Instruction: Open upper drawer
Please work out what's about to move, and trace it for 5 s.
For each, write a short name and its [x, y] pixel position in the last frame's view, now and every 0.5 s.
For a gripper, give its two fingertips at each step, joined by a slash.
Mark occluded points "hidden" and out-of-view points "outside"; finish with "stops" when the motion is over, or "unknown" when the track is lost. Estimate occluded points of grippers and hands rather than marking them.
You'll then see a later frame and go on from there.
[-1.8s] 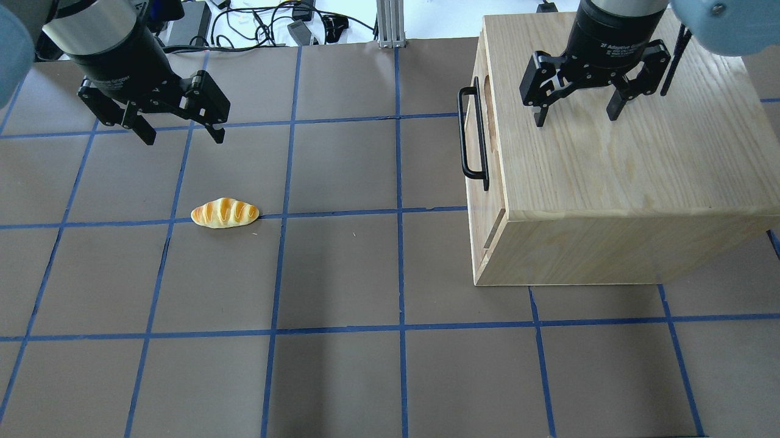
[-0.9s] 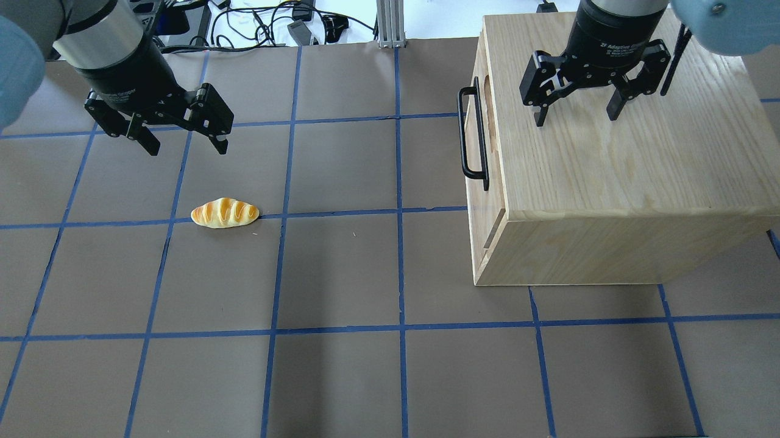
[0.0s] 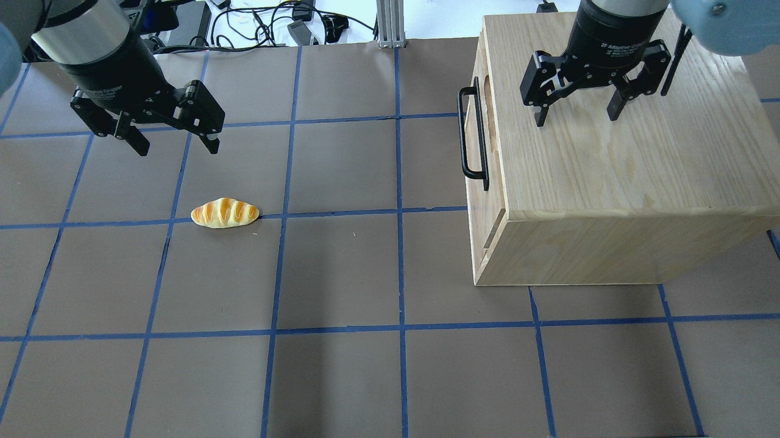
robot's left gripper: [149, 149]/[214, 148] [148, 146]/[212, 144] [153, 149]/[217, 146] [216, 138]/[277, 131] [290, 127]/[347, 116] [354, 131]/[408, 121] [387, 137]/[439, 126] [402, 142]/[454, 132] [414, 146]/[466, 137] stops

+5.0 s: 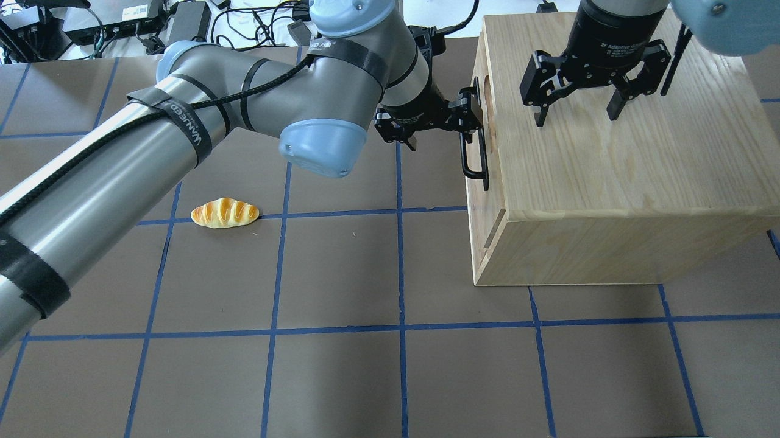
upper wooden drawer with black handle: [578, 136] [569, 136] [561, 137] [553, 137] [544, 137] [529, 137] [512, 138] stops
robot's left gripper: [418, 147]/[469, 140] [406, 141]/[457, 136] [397, 137]/[449, 133] [389, 136]/[441, 134] [381, 135]/[433, 135] [363, 130]/[414, 131] [348, 127]/[399, 129] [331, 123]/[382, 126] [330, 120]/[381, 122] [341, 123]/[392, 124] [348, 126]/[397, 126]

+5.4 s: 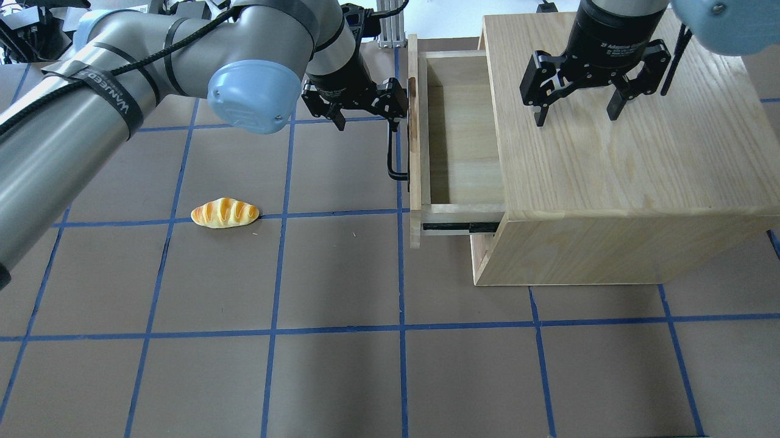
upper wooden drawer with black handle: [506, 139] [496, 139] [489, 139] [485, 139] [481, 140] [473, 140] [464, 140] stops
robot's left gripper: [346, 126]/[395, 127] [335, 125]/[385, 127] [329, 125]/[378, 128] [326, 127]/[376, 130] [322, 126]/[371, 131] [309, 124]/[358, 130] [305, 124]/[355, 130] [294, 120]/[347, 127] [227, 117]/[287, 120] [157, 128]/[222, 127] [146, 146]/[211, 144]

